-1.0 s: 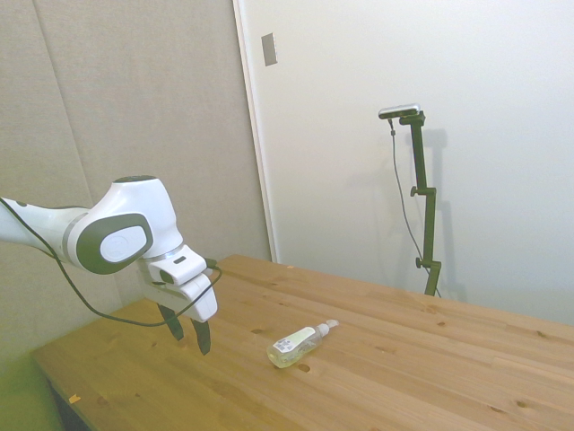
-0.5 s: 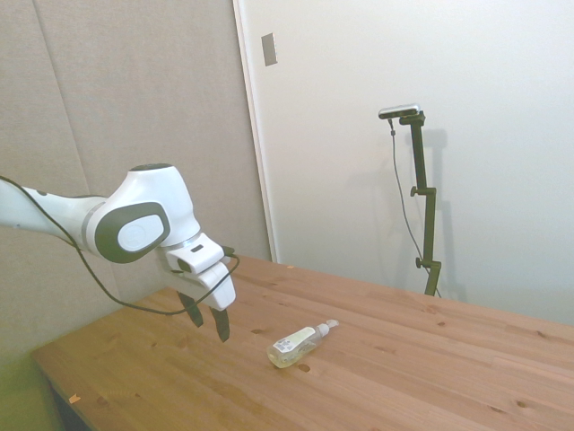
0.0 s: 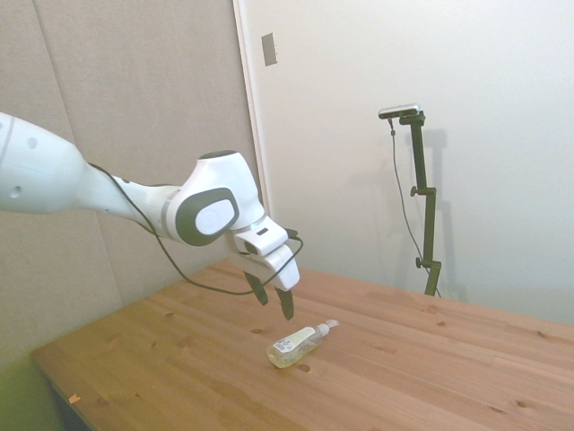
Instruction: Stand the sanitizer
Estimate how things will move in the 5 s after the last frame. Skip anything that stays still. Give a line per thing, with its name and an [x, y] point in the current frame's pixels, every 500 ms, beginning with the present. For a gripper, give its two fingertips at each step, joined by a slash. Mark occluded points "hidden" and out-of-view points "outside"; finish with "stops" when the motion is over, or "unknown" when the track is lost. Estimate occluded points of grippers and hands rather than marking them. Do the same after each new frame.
clear sanitizer pump bottle: [298, 346] [298, 346] [298, 346] [298, 346] [297, 346] [293, 332] [279, 299] [288, 279] [297, 272] [303, 267] [309, 263]
gripper: [288, 314]/[266, 301] [332, 313]/[311, 299] [334, 329]/[314, 316] [338, 336]/[317, 322] [335, 335]/[318, 324] [324, 328]/[318, 323] [305, 275]/[301, 273] [307, 254]/[305, 253] [309, 241]/[308, 240] [305, 245]/[303, 244] [313, 231]/[312, 230]

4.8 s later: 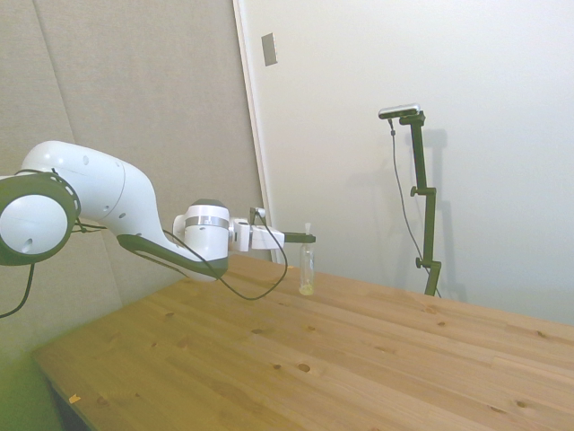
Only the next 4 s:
clear sanitizer pump bottle: [308, 264] [312, 260] [317, 269] [321, 277] [321, 282] stops
gripper: [312, 238]/[310, 237] [314, 237]/[313, 236] [324, 245]/[323, 245] [323, 253]/[321, 252] [320, 259]/[319, 258] [321, 269]/[318, 266] [306, 260]/[299, 252] [278, 249]/[267, 243] [267, 264]/[249, 260]

